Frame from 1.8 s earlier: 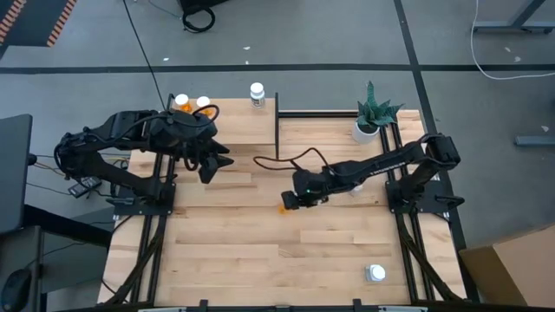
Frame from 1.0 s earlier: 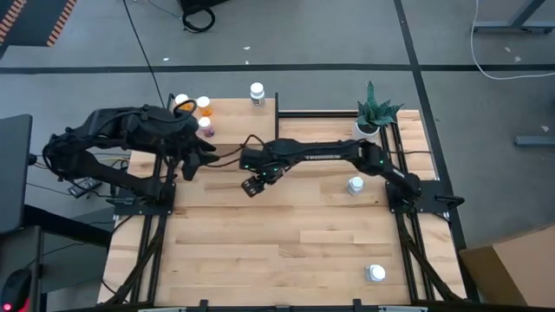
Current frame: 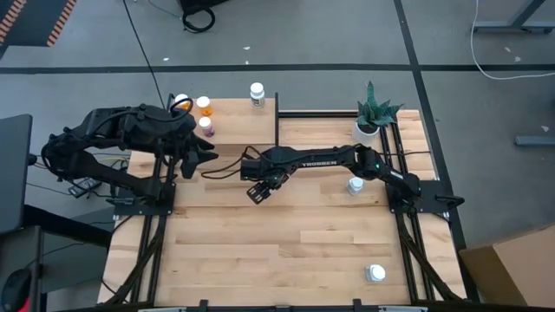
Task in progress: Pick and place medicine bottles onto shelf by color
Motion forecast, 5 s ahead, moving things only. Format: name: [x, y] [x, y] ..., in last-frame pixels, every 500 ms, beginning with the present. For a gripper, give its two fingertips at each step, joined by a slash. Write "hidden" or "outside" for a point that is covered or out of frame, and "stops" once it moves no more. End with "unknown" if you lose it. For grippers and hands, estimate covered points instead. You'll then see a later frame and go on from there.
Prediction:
robot's left gripper: [215, 147]/[219, 156] [215, 147]/[219, 156] [215, 147]/[219, 156] [215, 148]/[218, 156] [213, 146]/[219, 157] [248, 164]/[251, 177] [271, 181]/[272, 195] [272, 182]/[274, 202] [266, 185]/[269, 204] [271, 183]/[274, 202] [270, 183]/[274, 202]
robot's right gripper: [266, 192]/[275, 184] [269, 195]/[278, 187] [266, 198]/[276, 189] [265, 198]/[277, 186] [279, 207]/[289, 191] [291, 188]/[306, 172] [323, 173]/[335, 154] [326, 170]/[337, 148] stops

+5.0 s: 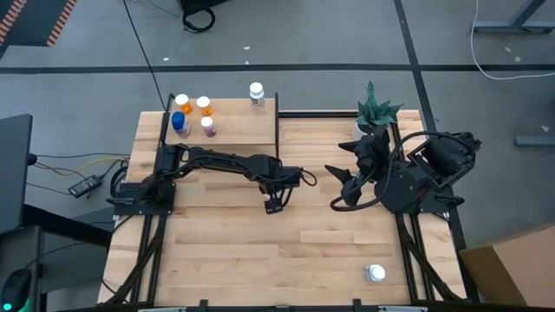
robot's left gripper: [270, 183]/[274, 202] [268, 185]/[272, 200] [269, 186]/[272, 199] [268, 182]/[272, 194] [266, 151]/[271, 164] [257, 123]/[263, 135] [255, 115]/[261, 126] [254, 121]/[260, 132] [256, 119]/[262, 130] [254, 118]/[261, 131] [251, 110]/[260, 126]
robot's right gripper: [326, 166]/[339, 146] [326, 166]/[339, 146] [326, 166]/[339, 146] [326, 166]/[339, 145] [326, 166]/[339, 145] [326, 166]/[339, 145] [326, 164]/[339, 143] [326, 164]/[339, 144] [326, 164]/[339, 144] [326, 164]/[339, 144] [323, 149]/[339, 131]

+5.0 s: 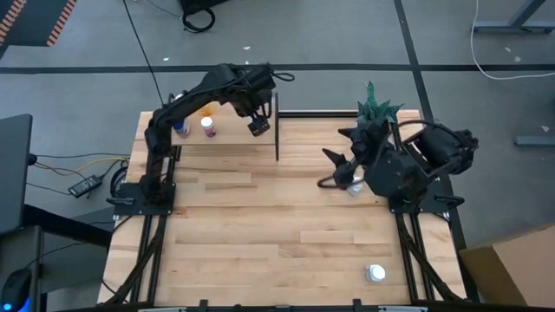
white bottle with light blue label: [355, 186] [355, 186] [355, 186] [355, 186] [355, 186] [355, 186] [344, 187] [310, 190] hidden hidden hidden
robot's left gripper: [251, 110]/[260, 126] [257, 125]/[265, 141] [256, 134]/[262, 153] [249, 133]/[253, 152] [249, 131]/[252, 151] [249, 131]/[252, 151] [249, 131]/[252, 151] [246, 122]/[251, 141] [232, 105]/[239, 122] stops
robot's right gripper: [323, 149]/[339, 131] [325, 167]/[337, 151] [347, 183]/[362, 175] [344, 185]/[360, 177] [348, 188]/[365, 181] [349, 188]/[363, 183] [349, 187]/[358, 184] [313, 189]/[322, 186] [270, 189]/[277, 182] stops

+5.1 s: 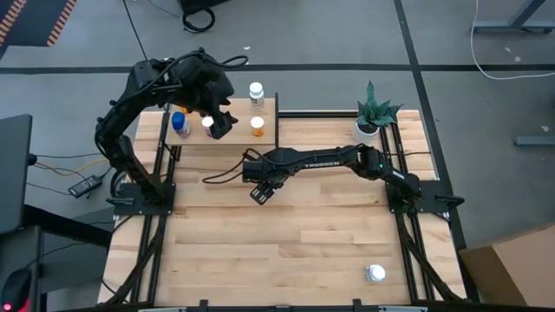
robot's left gripper: [230, 104]/[237, 121] [230, 104]/[237, 121] [230, 104]/[237, 121] [234, 120]/[240, 136] [266, 159]/[268, 176] [262, 173]/[263, 190] [271, 179]/[270, 196] stops
robot's right gripper: [268, 189]/[276, 182] [266, 194]/[275, 184] [271, 191]/[281, 179] [288, 178]/[298, 163] [322, 161]/[333, 144] [328, 172]/[333, 150] [342, 185]/[343, 163] [343, 206]/[346, 187] [334, 212]/[336, 194] stops

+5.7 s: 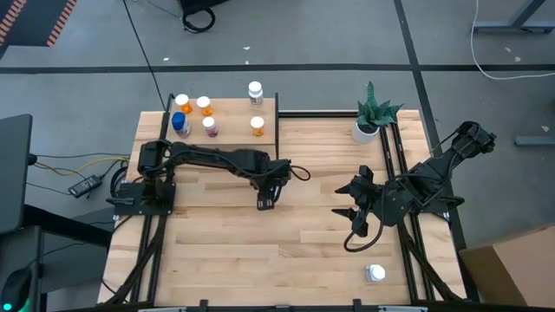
robot's left gripper: [270, 184]/[271, 194] [268, 172]/[270, 183] [253, 139]/[258, 150] [233, 103]/[240, 112] [228, 98]/[236, 106] [229, 101]/[237, 110] [228, 90]/[238, 101] [225, 94]/[236, 106] [237, 101]/[248, 114] [242, 83]/[250, 93] [243, 60]/[253, 65]
robot's right gripper: [332, 210]/[335, 192] [332, 210]/[335, 192] [332, 208]/[335, 190] [331, 204]/[335, 186] [330, 201]/[335, 184] [330, 201]/[335, 184] [330, 201]/[335, 184] [345, 215]/[349, 198] [364, 234]/[367, 218] [361, 234]/[366, 219] [356, 228]/[362, 214]

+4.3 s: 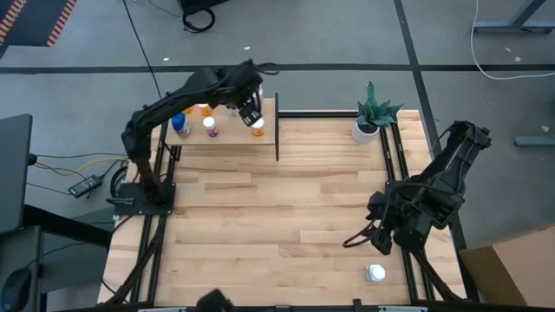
robot's left gripper: [241, 95]/[250, 106] [238, 61]/[248, 68] [250, 65]/[258, 70] [252, 71]/[260, 76] [251, 77]/[259, 81] [257, 82]/[264, 87] [258, 81]/[265, 87] [245, 75]/[252, 81] [237, 91]/[242, 98] [220, 90]/[232, 101] [225, 90]/[239, 99]
robot's right gripper: [361, 234]/[366, 219] [358, 232]/[364, 218] [354, 225]/[361, 212] [350, 219]/[358, 207] [350, 219]/[357, 206] [350, 219]/[357, 206] [350, 219]/[357, 206] [350, 218]/[357, 204] [349, 212]/[356, 198] stops

